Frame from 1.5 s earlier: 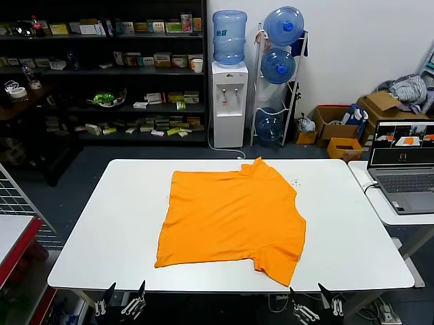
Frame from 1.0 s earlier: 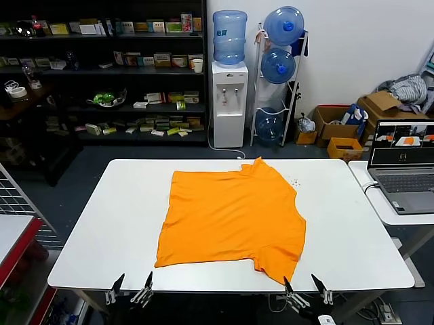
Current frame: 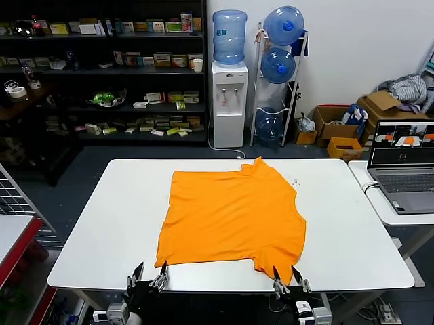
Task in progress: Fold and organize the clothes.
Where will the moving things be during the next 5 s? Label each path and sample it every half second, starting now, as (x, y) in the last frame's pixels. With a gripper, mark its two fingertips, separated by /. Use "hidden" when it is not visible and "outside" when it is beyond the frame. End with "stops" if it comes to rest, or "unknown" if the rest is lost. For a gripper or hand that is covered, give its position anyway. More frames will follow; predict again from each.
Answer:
orange T-shirt: (233, 218) (233, 222) (233, 227) (233, 231) (232, 221) (232, 213) stops
robot's left gripper: (141, 261)/(164, 260) (154, 261)/(161, 261) (156, 262)/(158, 262) (148, 269)/(149, 269) (150, 248)/(151, 248) (158, 223)/(159, 223) (151, 217)/(161, 216) (139, 237)/(164, 236) (139, 245)/(164, 242) (150, 243)/(166, 241) (159, 243)/(161, 242)
robot's right gripper: (291, 269)/(276, 269) (285, 269)/(283, 269) (293, 276)/(291, 276) (296, 277)/(294, 277) (292, 233)/(290, 233) (282, 210)/(280, 209) (288, 208)/(275, 207) (312, 234)/(288, 232) (313, 238)/(289, 236) (305, 239)/(294, 238) (302, 238)/(300, 238)

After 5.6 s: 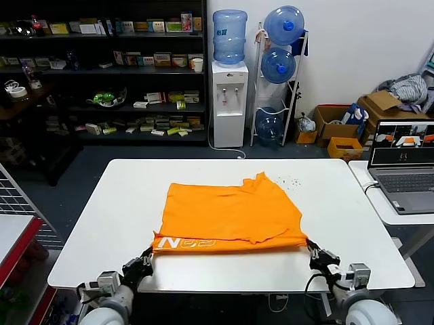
orange T-shirt: (232, 217) (233, 236) (233, 239) (233, 239) (233, 239) (233, 239) (233, 239) (233, 239) (233, 238) (232, 240) (232, 245)
robot's left gripper: (152, 245)/(153, 244) (144, 261)/(146, 261) (136, 265)/(150, 264) (136, 228)/(160, 225) (152, 201)/(173, 199) (159, 197)/(179, 196) (161, 199)/(178, 198) (169, 198)/(173, 198) (170, 195)/(171, 195) (164, 198)/(165, 198) (163, 211)/(165, 211)
robot's right gripper: (310, 244)/(308, 244) (314, 271)/(312, 271) (326, 261)/(310, 261) (314, 210)/(290, 209) (292, 195)/(271, 194) (282, 194)/(262, 193) (277, 196)/(264, 196) (269, 193)/(267, 193) (272, 190)/(270, 190) (283, 200)/(282, 200) (292, 216)/(290, 216)

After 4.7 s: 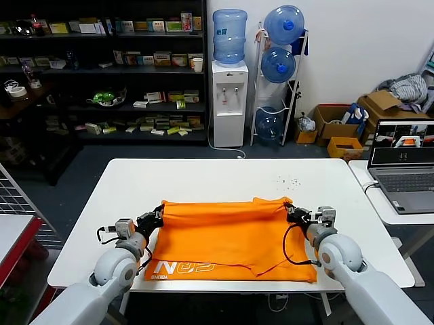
orange T-shirt: (231, 242) (232, 247) (232, 252) (233, 255) (233, 255) (231, 255) (209, 253) (166, 251) (163, 250) (165, 250) (171, 250)
robot's left gripper: (162, 203)/(164, 203) (164, 218)/(165, 218) (162, 232)/(170, 232) (150, 244)/(173, 244) (152, 251)/(172, 251) (161, 254)/(166, 254) (153, 245)/(156, 245) (84, 236)/(86, 236) (99, 232)/(102, 232) (173, 238)/(175, 238) (187, 235)/(195, 235)
robot's right gripper: (287, 206)/(285, 206) (293, 223)/(291, 223) (303, 235)/(293, 235) (320, 238)/(295, 239) (324, 241)/(297, 242) (324, 242)/(298, 242) (320, 237)/(294, 238) (310, 230)/(285, 231) (311, 233)/(285, 234) (315, 243)/(289, 242) (316, 244)/(290, 243)

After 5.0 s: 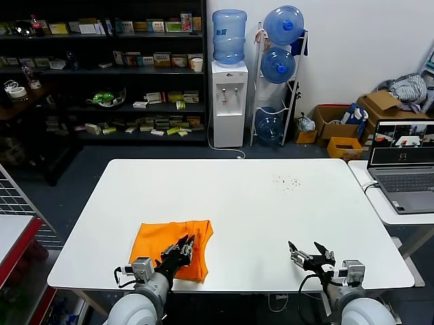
orange T-shirt: (171, 250) (172, 250) (172, 250) (172, 250) (172, 250) (170, 248) (147, 240) (114, 231) (121, 231) (181, 232) (226, 233)
robot's left gripper: (187, 235)/(195, 235) (147, 231)/(170, 231) (121, 238)/(144, 240) (123, 244)/(143, 246) (134, 246)/(141, 246) (141, 239)/(142, 240) (123, 223)/(124, 223) (72, 207)/(74, 208) (108, 212)/(109, 212) (215, 220)/(217, 220) (261, 221)/(263, 221)
robot's right gripper: (316, 244)/(290, 243) (311, 242)/(286, 241) (311, 242)/(286, 241) (312, 243)/(286, 242) (313, 245)/(287, 244) (313, 245)/(287, 244) (311, 239)/(286, 239) (318, 233)/(291, 234) (328, 239)/(300, 239) (343, 251)/(313, 248) (346, 255)/(316, 251)

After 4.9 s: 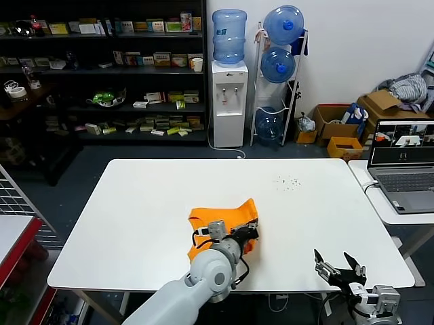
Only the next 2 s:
orange T-shirt: (223, 233) (239, 235) (245, 236) stops
robot's left gripper: (255, 220)/(257, 219) (272, 220)/(274, 220) (241, 212)/(256, 209) (135, 222)/(158, 219) (106, 226)/(133, 228)
robot's right gripper: (346, 254)/(316, 251) (345, 253)/(315, 250) (344, 237)/(316, 237) (365, 227)/(336, 228) (382, 230)/(350, 230)

